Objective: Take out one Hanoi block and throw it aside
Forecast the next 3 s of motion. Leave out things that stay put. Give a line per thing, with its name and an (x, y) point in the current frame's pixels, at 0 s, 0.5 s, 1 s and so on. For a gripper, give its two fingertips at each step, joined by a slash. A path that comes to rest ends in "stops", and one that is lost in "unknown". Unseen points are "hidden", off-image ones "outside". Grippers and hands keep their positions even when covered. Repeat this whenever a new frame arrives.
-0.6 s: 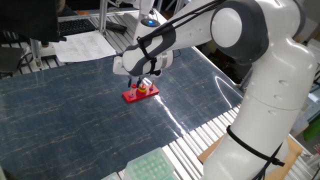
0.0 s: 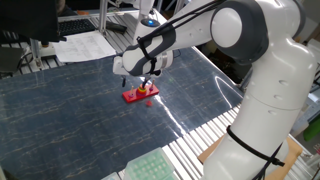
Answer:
robot gripper: (123, 87)/(143, 86) (123, 87)/(143, 86) (125, 83)/(146, 82) (128, 79)/(149, 79) (131, 79)/(151, 79) stops

